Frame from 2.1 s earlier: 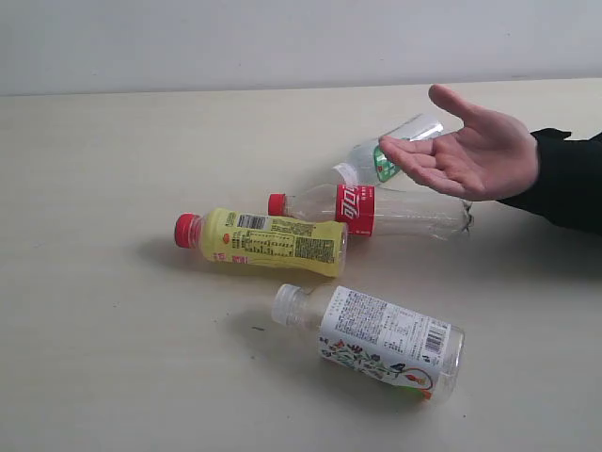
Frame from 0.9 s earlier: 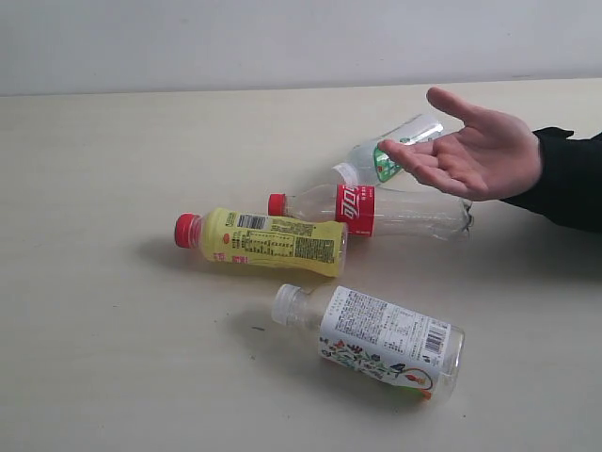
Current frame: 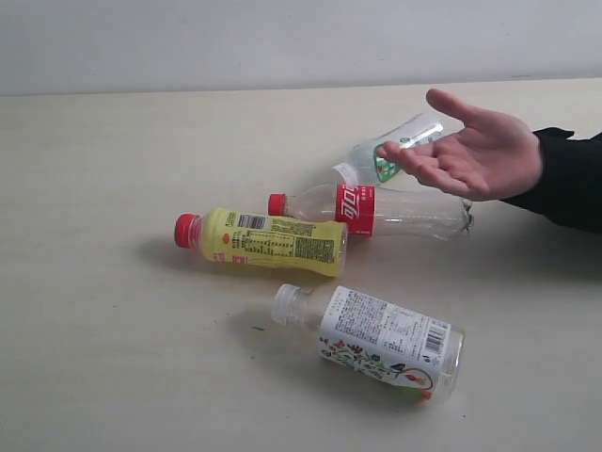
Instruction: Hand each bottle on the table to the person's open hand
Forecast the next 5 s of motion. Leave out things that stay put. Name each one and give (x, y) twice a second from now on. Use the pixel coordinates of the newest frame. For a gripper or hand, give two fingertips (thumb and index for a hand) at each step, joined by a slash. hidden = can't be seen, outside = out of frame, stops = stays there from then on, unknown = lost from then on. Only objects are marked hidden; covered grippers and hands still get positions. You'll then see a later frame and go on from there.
clear bottle with white floral label: (373, 339) (373, 339) (373, 339) (373, 339) (373, 339) (373, 339) (373, 339) (374, 341) (382, 347) (404, 338) (489, 229)
person's hand: (429, 94)/(378, 151) (430, 93)/(379, 144) (428, 95)/(378, 146) (425, 98)/(377, 148) (423, 100)/(376, 151) (423, 103)/(376, 155) (423, 106)/(376, 159) stops
robot's right gripper: outside outside (522, 199)/(541, 153) (439, 294)/(463, 234) (388, 345)/(404, 277) (371, 358)/(390, 289) (365, 377)/(385, 312) (364, 379)/(381, 328) (373, 390)/(389, 338) (389, 380)/(415, 326) (407, 319)/(447, 264)

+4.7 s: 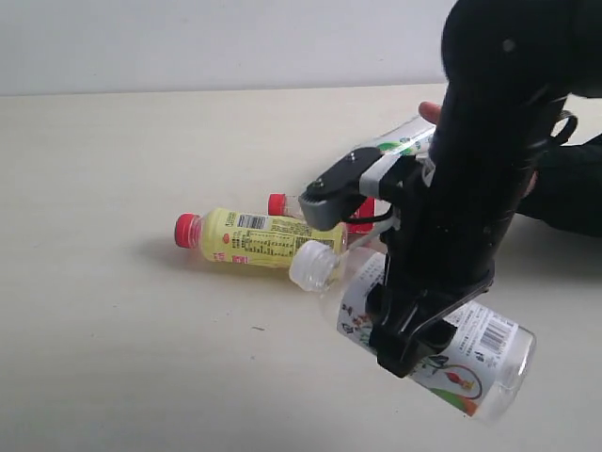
clear bottle with white floral label: (418, 329) (536, 162) (546, 102) (481, 157) (470, 154) (469, 153) (465, 154) (465, 149) (489, 119) hidden hidden
person's hand: (420, 107)/(376, 160) (421, 109)/(377, 162) (428, 103)/(379, 153) (435, 96)/(376, 142) (444, 92)/(383, 129) (445, 91)/(385, 130) (449, 92)/(385, 132) (454, 84)/(389, 126) (469, 44)/(418, 88) outside outside
robot's right gripper: (395, 372)/(426, 318) (505, 209)/(570, 161) (494, 119)/(565, 94) (438, 172)/(493, 154) (429, 169)/(483, 152) (426, 168)/(486, 148) (421, 165)/(492, 142) (463, 73)/(538, 50) (581, 119)/(581, 119) (581, 251)/(581, 251) (580, 267)/(580, 267)

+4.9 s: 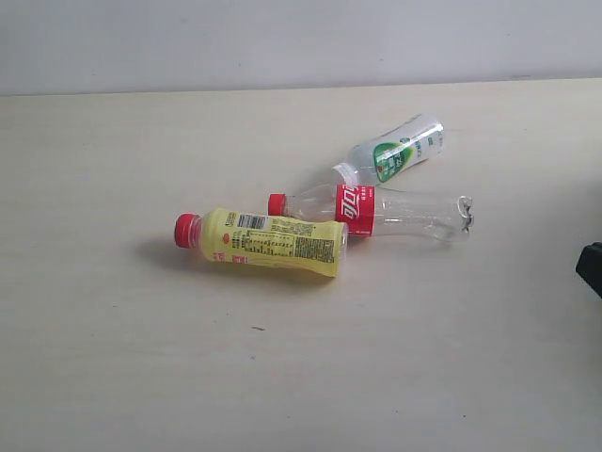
person's hand: outside outside outside outside (458, 53)/(406, 101) (434, 79)/(380, 136) (435, 76)/(373, 139) (439, 74)/(374, 136) stops
robot's right gripper: (581, 263)/(582, 262) (580, 266)/(581, 266) (580, 266)/(581, 266) (579, 269)/(580, 268) (579, 269)/(580, 268) (599, 244)/(600, 244) outside (506, 63)/(506, 63) (379, 161)/(393, 129) (278, 229)/(289, 169) (252, 248)/(260, 187)

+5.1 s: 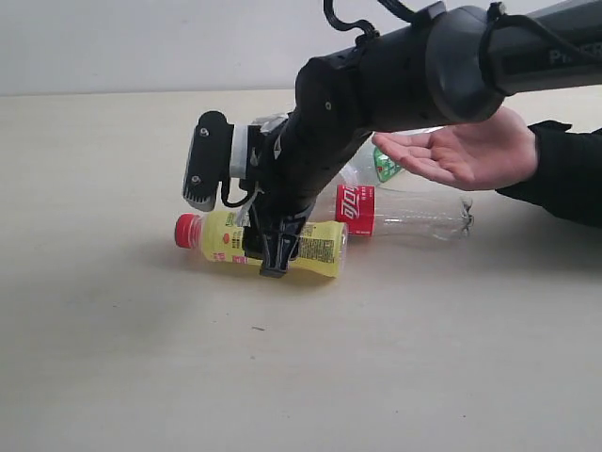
yellow bottle with red cap: (264, 242) (263, 246) (259, 238) (256, 171) (346, 70) (502, 91) (468, 124) (456, 145) (451, 142) hidden hidden
person's hand: (442, 77)/(375, 134) (442, 79)/(375, 135) (441, 81)/(375, 137) (433, 87)/(375, 143) (429, 95)/(381, 144) (438, 87)/(381, 125) (447, 84)/(390, 115) (450, 86)/(388, 118) (450, 75)/(392, 115) outside outside
robot's right gripper: (252, 253)/(261, 192) (257, 278)/(264, 219) (257, 280)/(264, 232) (223, 204)/(246, 154) (330, 60)/(390, 20) (452, 94)/(518, 79) (416, 131)/(471, 123) (413, 138)/(466, 129) (418, 110)/(479, 100) (565, 11)/(569, 10) outside

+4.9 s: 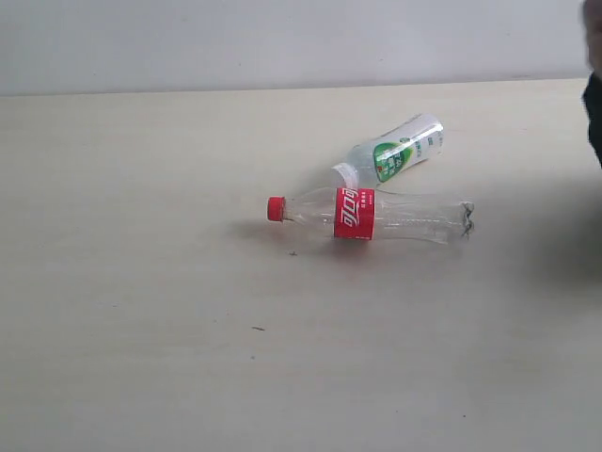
person's hand: outside outside outside outside outside outside outside outside (436, 82)/(371, 130) (423, 104)/(370, 154) (430, 103)/(369, 147)
robot's right gripper: outside outside outside outside outside outside outside outside outside outside (493, 202)/(493, 201)

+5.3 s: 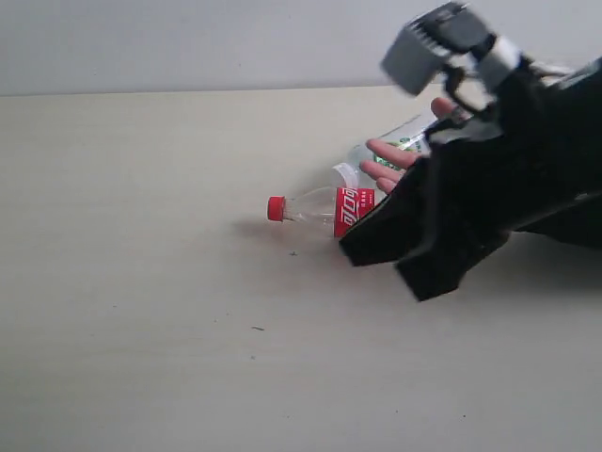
clear cola bottle with red label: (374, 215) (374, 215) (374, 215) (374, 215) (374, 215) (374, 215) (374, 215) (359, 220) (344, 226) (307, 258) (305, 202)
person's hand: (435, 103)/(368, 142) (437, 89)/(385, 143) (442, 86)/(384, 144) (447, 84)/(385, 144) (448, 84)/(386, 144) (447, 87)/(386, 145) (447, 87)/(386, 145) (447, 86)/(386, 144) (447, 85)/(386, 142) (444, 89)/(379, 139) (439, 95)/(369, 132)
robot's right gripper: (358, 247)/(358, 247) (287, 225)/(297, 194) (288, 244)/(299, 185) (309, 244)/(320, 176) (313, 243)/(325, 176) (324, 250)/(335, 174) (327, 242)/(337, 178) (326, 240)/(334, 192) (305, 240)/(322, 190) (245, 266)/(274, 212) (224, 181)/(283, 136)

